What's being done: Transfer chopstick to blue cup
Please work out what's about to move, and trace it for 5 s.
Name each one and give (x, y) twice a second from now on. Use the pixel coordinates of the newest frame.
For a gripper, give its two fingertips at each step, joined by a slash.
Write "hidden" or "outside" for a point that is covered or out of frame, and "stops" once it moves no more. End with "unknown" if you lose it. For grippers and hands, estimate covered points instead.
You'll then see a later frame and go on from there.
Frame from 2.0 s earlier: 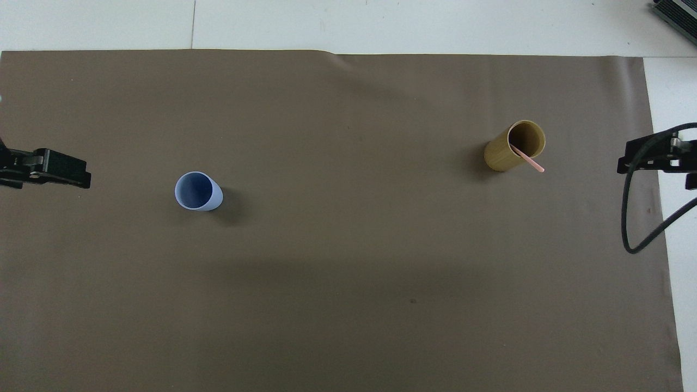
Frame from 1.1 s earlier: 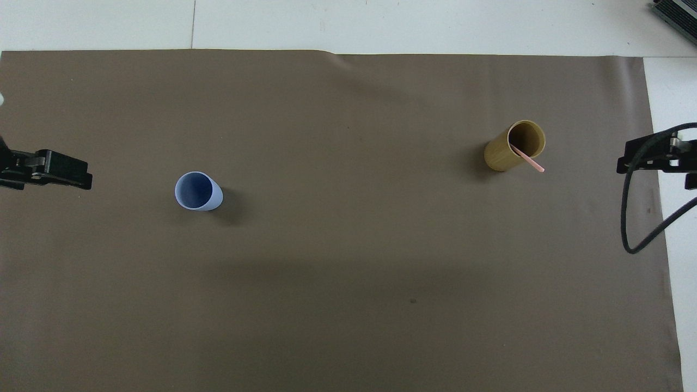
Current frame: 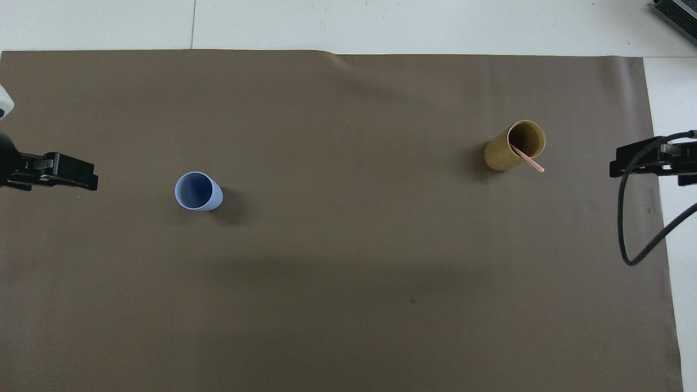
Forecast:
blue cup: (198, 192) (198, 192) (198, 192) (198, 192) (198, 192) (197, 188) (204, 175) (253, 166) (329, 175) (356, 183) (361, 184)
left gripper: (98, 183)/(94, 172) (140, 188)/(139, 178) (173, 197)/(174, 188) (193, 191)/(198, 181) (193, 191)/(199, 182) (187, 185)/(188, 179) (197, 173)/(198, 166) (255, 162)/(256, 156) (339, 171)/(339, 166) (366, 181)/(366, 175) (371, 181)/(371, 175)

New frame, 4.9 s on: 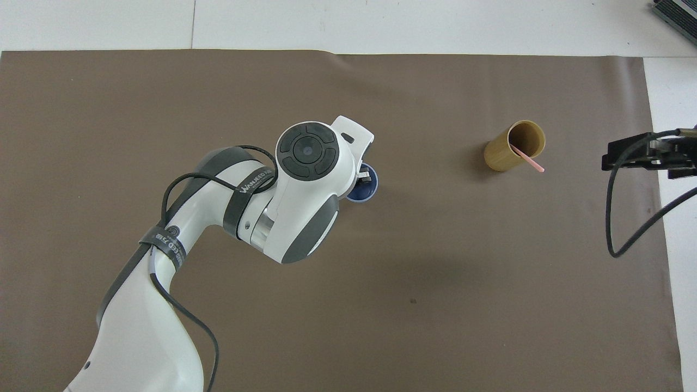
pink chopstick: (522, 154) (522, 154) (522, 154) (522, 154) (521, 153) (533, 146) (554, 153) (536, 157) (494, 156) (461, 153) (441, 154)
left gripper: (369, 180)/(369, 174) (371, 179)/(370, 171) (349, 161)/(346, 149) (252, 151)/(250, 139) (164, 167)/(164, 154) (109, 182)/(105, 170) (81, 193)/(75, 182) stops
right gripper: (602, 163)/(608, 149) (589, 164)/(593, 151) (559, 164)/(562, 152) (521, 165)/(521, 155) (527, 168)/(527, 162) (548, 162)/(548, 156) (578, 170)/(579, 164) (562, 175)/(563, 169) (515, 174)/(517, 168) (478, 172)/(480, 165) (455, 172)/(458, 165)

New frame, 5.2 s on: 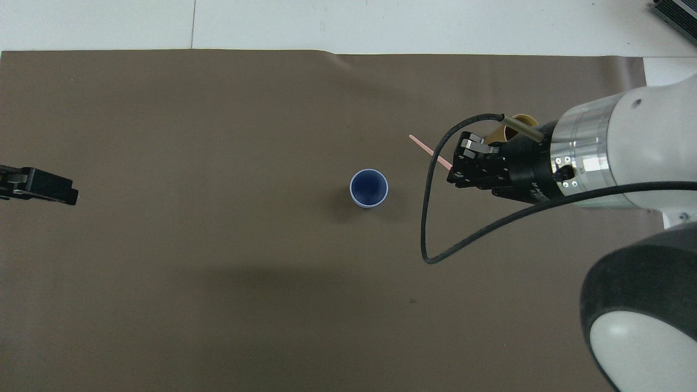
pink chopstick: (436, 156) (402, 166) (385, 184) (382, 191) (379, 192) (380, 206) stops
right gripper: (450, 173)/(452, 167) (415, 176)/(416, 170) (392, 190)/(393, 184) (387, 195)/(388, 188) (382, 193)/(382, 182) (400, 158)/(400, 140) (505, 149)/(510, 129) (576, 177)/(581, 160) (592, 184)/(598, 168) stops

